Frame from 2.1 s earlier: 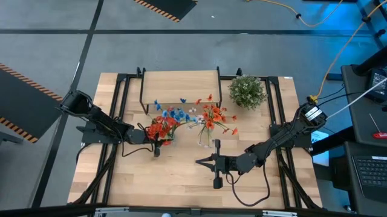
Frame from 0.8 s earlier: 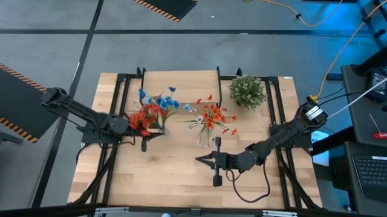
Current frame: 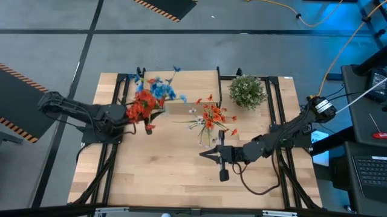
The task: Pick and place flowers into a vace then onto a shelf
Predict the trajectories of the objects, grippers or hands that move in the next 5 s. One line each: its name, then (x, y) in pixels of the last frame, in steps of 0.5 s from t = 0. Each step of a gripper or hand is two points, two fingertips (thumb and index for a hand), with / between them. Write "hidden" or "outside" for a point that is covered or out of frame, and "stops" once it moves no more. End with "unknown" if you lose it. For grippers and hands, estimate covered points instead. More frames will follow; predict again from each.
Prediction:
vase of blue and red flowers: (154, 100) (156, 79) (157, 72) (158, 64) (161, 63) (160, 62) stops
robot's left gripper: (163, 106)/(164, 110) (163, 90)/(165, 94) (164, 83)/(166, 86) (162, 79)/(165, 83) (163, 78)/(166, 81) (164, 77)/(167, 81) (164, 77)/(167, 81) (162, 76)/(167, 82) (161, 78)/(166, 85) (155, 89)/(158, 96) (154, 114)/(154, 115)
robot's right gripper: (200, 155)/(200, 155) (197, 144)/(197, 144) (197, 143)/(197, 142) (197, 143)/(197, 143) (197, 143)/(197, 143) (197, 143)/(197, 143) (197, 143)/(197, 143) (197, 143)/(197, 143) (197, 143)/(197, 143) (197, 144)/(197, 143) (199, 150)/(199, 150)

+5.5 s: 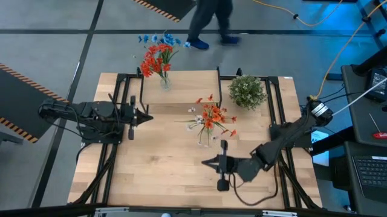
human hand: outside outside (260, 3)/(256, 4) outside (244, 17)/(242, 19) outside outside outside outside outside outside
robot's left gripper: (153, 118)/(153, 118) (153, 119)/(153, 119) (155, 125)/(155, 125) stops
robot's right gripper: (202, 163)/(202, 163) (207, 172)/(207, 172) (213, 172)/(213, 172) (212, 167)/(213, 166) (207, 164)/(213, 153) (210, 155)/(219, 144) (211, 145)/(221, 135) (208, 136)/(216, 127) (203, 131)/(211, 122) (200, 130)/(208, 120) (200, 129)/(206, 121)

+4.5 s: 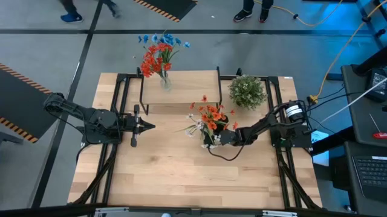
vase of orange and white flowers: (209, 122) (209, 123) (209, 124) (214, 126) (212, 128) (213, 123) (214, 107) (214, 87) (212, 77) (209, 73) (205, 68)
robot's left gripper: (156, 126)/(156, 127) (156, 126)/(156, 127) (156, 126)/(156, 127) (156, 126)/(156, 127) (156, 126)/(156, 127) (156, 127)/(156, 127) (156, 126)/(156, 127) (155, 118)/(155, 118) (154, 110)/(154, 110) stops
robot's right gripper: (200, 130)/(208, 120) (200, 129)/(206, 121) (200, 130)/(206, 122) (199, 133)/(205, 124) (200, 136)/(205, 125) (200, 134)/(205, 123) (200, 120)/(204, 109) (198, 105)/(202, 94) (198, 90)/(201, 80) (195, 86)/(200, 77) (195, 85)/(199, 76)

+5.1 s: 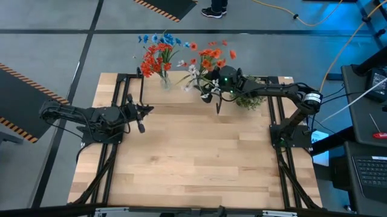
robot's right gripper: (195, 85)/(199, 76) (195, 86)/(199, 77) (193, 86)/(198, 77) (194, 87)/(199, 77) (193, 87)/(199, 77) (194, 88)/(199, 78) (197, 88)/(203, 78) (204, 91)/(210, 81) (201, 100)/(207, 89) (206, 115)/(209, 102) (210, 118)/(211, 115)

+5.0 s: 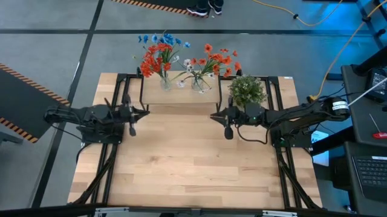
human hand: outside outside outside outside outside outside outside outside (79, 17)/(86, 23) (30, 39)/(34, 46) outside
robot's right gripper: (210, 118)/(211, 115) (213, 115)/(213, 115) (214, 116)/(214, 116) (224, 114)/(224, 114) (242, 114)/(242, 114) (242, 118)/(242, 118) (241, 119)/(241, 119) (241, 119)/(241, 118) (241, 119)/(241, 118) (242, 124)/(242, 123) (243, 124)/(243, 123)

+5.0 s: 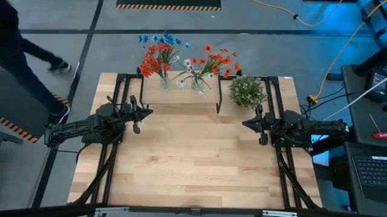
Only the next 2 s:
black mat with striped edges: (29, 104) (29, 89) (30, 80) (30, 76) (30, 74)
human hand: outside (1, 28)/(3, 26) (5, 25)/(10, 23) (7, 16)/(13, 15) (6, 8)/(11, 6)

